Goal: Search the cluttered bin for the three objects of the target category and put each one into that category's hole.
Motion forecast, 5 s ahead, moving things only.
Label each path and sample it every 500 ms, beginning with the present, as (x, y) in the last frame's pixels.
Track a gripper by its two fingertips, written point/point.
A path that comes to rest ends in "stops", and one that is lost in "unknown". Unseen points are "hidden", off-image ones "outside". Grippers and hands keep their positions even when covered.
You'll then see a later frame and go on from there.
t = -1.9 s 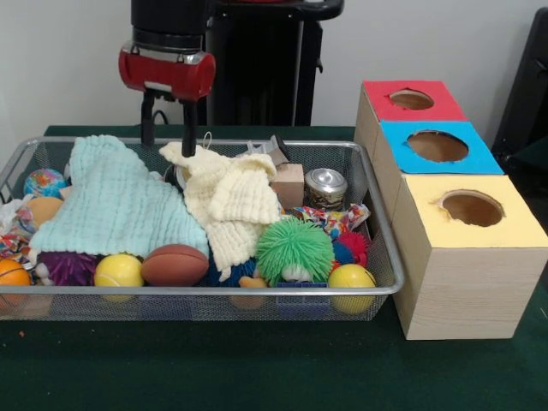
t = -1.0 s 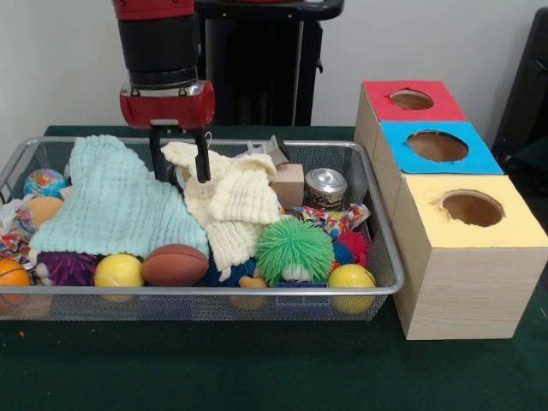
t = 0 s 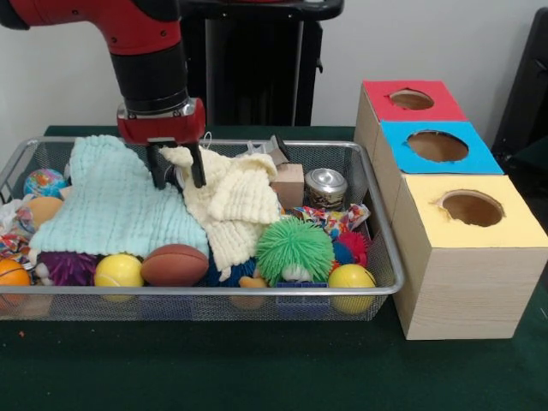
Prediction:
cream cloth: (230, 199) (249, 202) (312, 199) (300, 197) (287, 193) (285, 189) stops
crushed red and black can: (183, 177) (196, 180) (202, 183) stops
gripper: (195, 187)/(166, 189) (228, 198)/(199, 201) (328, 212)/(302, 215) (315, 211)/(288, 210) (250, 202)/(222, 198) (190, 176)/(161, 171) (188, 172)/(158, 168) (188, 178)/(158, 176) (157, 164)/(127, 164) (132, 162)/(100, 162) (117, 161)/(85, 160)

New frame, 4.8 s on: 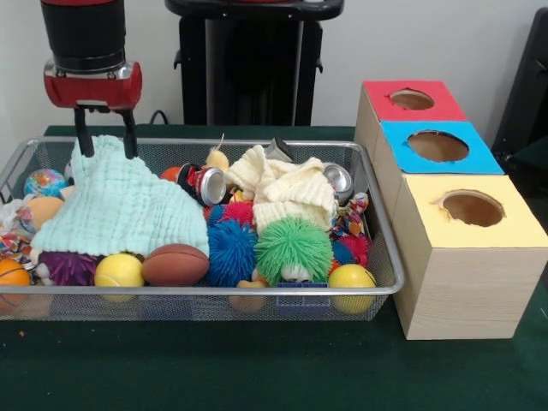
cream cloth: (285, 189) (285, 189) (285, 189) (285, 189) (288, 189) (289, 189) (292, 189) (297, 190) (299, 190) (300, 190) (313, 192)
mint green cloth: (119, 205) (119, 205) (123, 206) (132, 207) (150, 204) (164, 197) (190, 189) (214, 184) (218, 184) (222, 184) (239, 185)
crushed red and black can: (202, 183) (202, 183) (203, 183) (206, 182) (215, 178) hidden hidden hidden hidden hidden (218, 163)
gripper: (122, 158)/(89, 158) (103, 170)/(70, 168) (82, 190)/(49, 189) (106, 230)/(75, 230) (163, 243)/(134, 244) (184, 225)/(155, 219) (224, 205)/(196, 197) (250, 190)/(221, 182) (259, 188)/(230, 180) (266, 190)/(238, 182) (289, 193)/(261, 185)

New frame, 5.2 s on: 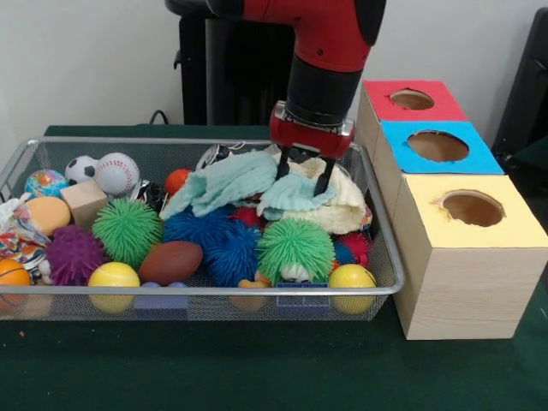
mint green cloth: (247, 186) (251, 189) (243, 187) (232, 199) stops
white baseball: (116, 173) (116, 173) (116, 173) (116, 173) (116, 173) (116, 173) (116, 174) (116, 181) (119, 186) stops
gripper: (308, 195)/(280, 188) (316, 198)/(289, 190) (301, 180)/(274, 172) (266, 120)/(238, 109) (200, 121)/(174, 109) (147, 143)/(122, 132) (136, 165)/(111, 157) (137, 179)/(110, 171) (145, 204)/(118, 198) (91, 212)/(62, 206) (43, 189)/(13, 185)

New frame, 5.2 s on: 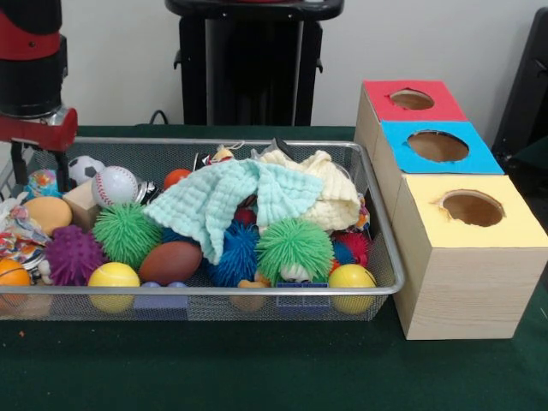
mint green cloth: (232, 200) (230, 203) (233, 205) (231, 205) (230, 205) (230, 205) (230, 205) (230, 206) (231, 209) (227, 212) (227, 212)
white baseball: (115, 187) (114, 186) (122, 184) (117, 181) (115, 175) (118, 171) (120, 170) (129, 169) (156, 164) (179, 165) (167, 187)
crushed red and black can: (216, 169) (216, 169) (216, 169) (216, 169) (216, 169) (216, 169) (216, 169) (218, 168) (227, 166) (258, 156) (267, 155)
gripper: (49, 191)/(19, 186) (109, 212)/(78, 210) (141, 223)/(111, 223) (130, 221)/(101, 219) (90, 202)/(60, 198) (69, 191)/(40, 186) (79, 194)/(49, 189) (89, 191)/(60, 186) (162, 179)/(135, 176) (219, 177)/(191, 174) (231, 180)/(204, 177)

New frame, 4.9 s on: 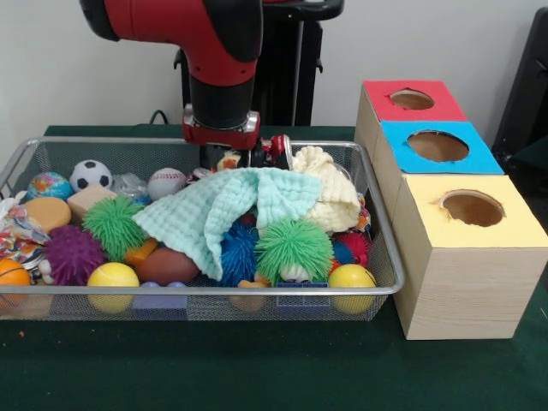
white baseball: (168, 187) (155, 187) (160, 188) (161, 188) (161, 188) (161, 189) (162, 190) (163, 190) stops
crushed red and black can: (271, 154) (239, 162) stops
gripper: (234, 178)/(208, 175) (201, 178)/(175, 175) (149, 164)/(124, 158) (119, 147)/(94, 140) (120, 155)/(94, 148) (135, 182)/(109, 177) (132, 185)/(106, 179) (132, 187)/(105, 180) (128, 189)/(112, 185) (126, 188)/(114, 186) (128, 172)/(121, 170)

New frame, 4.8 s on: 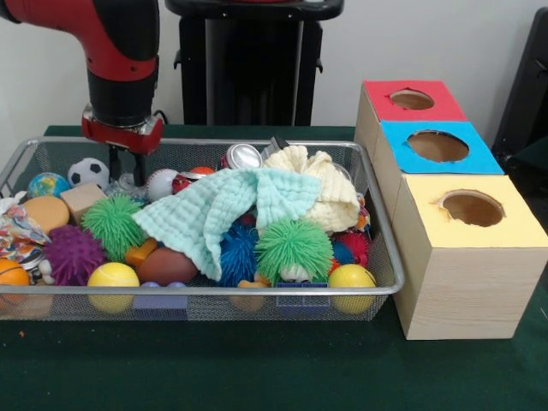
gripper: (127, 186)/(115, 183) (133, 147)/(133, 147) (134, 133)/(134, 133) (122, 184)/(122, 184) (143, 223)/(127, 219) (147, 224)/(121, 217) (124, 184)/(97, 176) (108, 186)/(82, 178) (110, 200)/(84, 192) (109, 190)/(83, 182) (103, 166)/(76, 157)

